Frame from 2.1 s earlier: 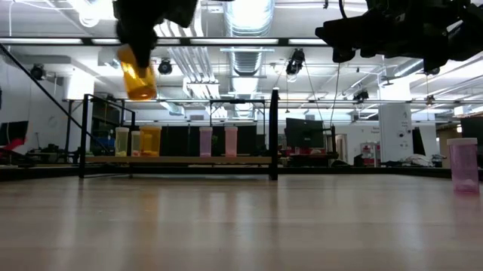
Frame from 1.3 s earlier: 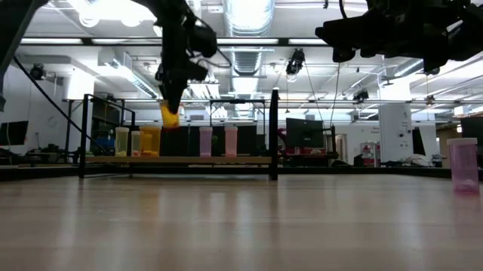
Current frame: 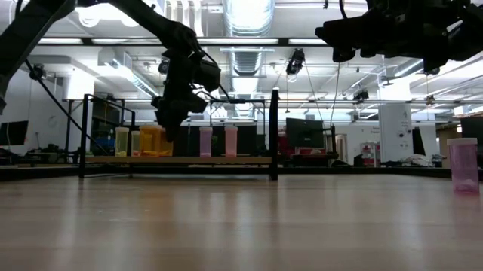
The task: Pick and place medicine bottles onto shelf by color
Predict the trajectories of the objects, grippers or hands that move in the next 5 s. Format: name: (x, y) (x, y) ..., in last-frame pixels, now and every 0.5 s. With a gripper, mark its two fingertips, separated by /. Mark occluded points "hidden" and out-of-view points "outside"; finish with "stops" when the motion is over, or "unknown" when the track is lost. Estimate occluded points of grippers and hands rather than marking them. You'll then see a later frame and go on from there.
pink pill bottle: (464, 165) (464, 165) (464, 165) (464, 165) (464, 165) (464, 165) (464, 165) (464, 165) (464, 165) (448, 145) (431, 126)
robot's left gripper: (163, 138)/(167, 139) (163, 137)/(167, 139) (162, 137)/(167, 140) (167, 96)/(172, 95) outside outside outside outside outside stops
robot's right gripper: (321, 27)/(315, 31) (321, 27)/(315, 31) (321, 27)/(315, 31) (322, 29)/(315, 33) (318, 44)/(312, 50) (316, 41)/(311, 47) outside/(333, 10) (400, 25)/(404, 40) (476, 116)/outside (461, 143)/(476, 145) (466, 154)/(471, 154)

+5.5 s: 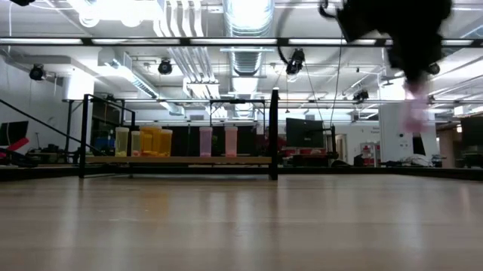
pink pill bottle: (415, 106) (318, 93) (222, 81) (226, 119) (223, 129) (220, 139) (220, 142) stops
robot's right gripper: (417, 91)/(418, 99) (254, 27)/(254, 33) (226, 71)/(229, 73) (228, 111)/(230, 111) (224, 127)/(226, 128) (223, 133)/(225, 133) (223, 134)/(225, 134) (223, 134)/(226, 134) (223, 133)/(226, 134) (222, 133)/(226, 134) (222, 106)/(226, 108)

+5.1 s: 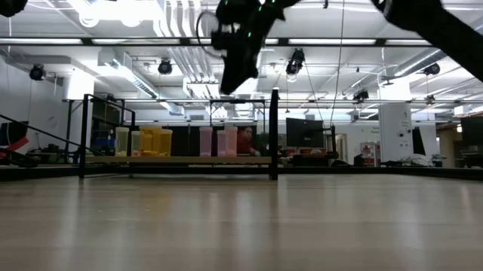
pink pill bottle: (223, 143) (223, 143) (223, 143) (223, 143) (223, 143) (223, 143) (219, 143) (212, 143) stops
robot's left gripper: outside outside (214, 2)/outside (227, 91)/(227, 91) (225, 118)/(225, 118) (225, 126)/(225, 126) (219, 129)/(219, 129) (212, 129)/(212, 129) (213, 120)/(213, 120) (239, 40)/(239, 40) outside
robot's right gripper: (223, 94)/(227, 97) (257, 34)/(257, 39) (293, 34)/(291, 36) (312, 20)/(310, 21) (312, 21)/(311, 22) (312, 22)/(311, 23) (312, 22)/(311, 24) (312, 23)/(311, 24) (312, 23)/(311, 24) (318, 30)/(316, 32) (368, 20)/(364, 24)

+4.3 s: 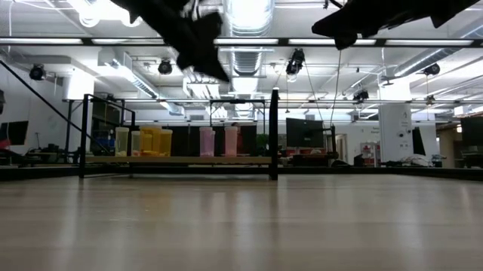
amber pill bottle: hidden hidden hidden hidden hidden (481, 160) (374, 142) (278, 141) (253, 161) stops
robot's left gripper: (226, 82)/(226, 82) outside outside outside outside outside outside outside outside outside outside
robot's right gripper: (313, 26)/(312, 28) (338, 13)/(335, 16) (445, 25)/(438, 30) outside outside outside (430, 126)/(396, 130) (279, 137)/(271, 139) (255, 154)/(249, 154) (276, 123)/(265, 128) (297, 54)/(283, 62)

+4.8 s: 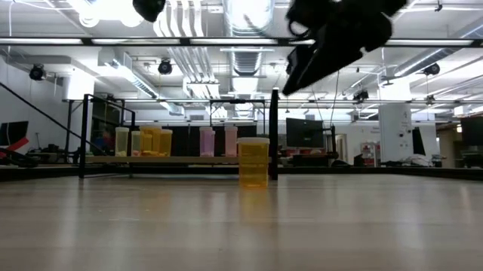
amber pill bottle: (254, 162) (254, 162) (254, 162) (253, 162) (256, 127) (242, 112) (213, 125) (185, 139) (178, 143) stops
robot's left gripper: outside (245, 74)/(246, 68) (246, 131)/(253, 126) (250, 145)/(256, 146) (257, 121)/(262, 119) (227, 62)/(232, 58) (181, 108)/(191, 109) (177, 130)/(187, 132) (172, 135)/(182, 137) (173, 128)/(185, 131) (180, 121)/(185, 122)
robot's right gripper: (296, 91)/(283, 99) (316, 9)/(301, 20) (334, 11)/(316, 22) (334, 12)/(316, 23) stops

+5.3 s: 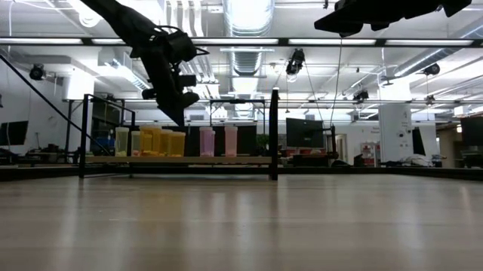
robot's left gripper: (181, 124)/(181, 124) (179, 126)/(179, 126) (179, 131)/(179, 131) (176, 131)/(176, 131) (182, 107)/(183, 107) (200, 35)/(200, 35) outside (161, 29)/(161, 29) (156, 102)/(156, 102) (146, 127)/(146, 127) (145, 130)/(145, 130)
robot's right gripper: (332, 17)/(315, 25) (332, 16)/(315, 25) (332, 17)/(315, 25) (332, 17)/(315, 25) (332, 16)/(315, 24) (331, 20)/(314, 25) (329, 27)/(315, 33) (325, 18)/(312, 26) stops

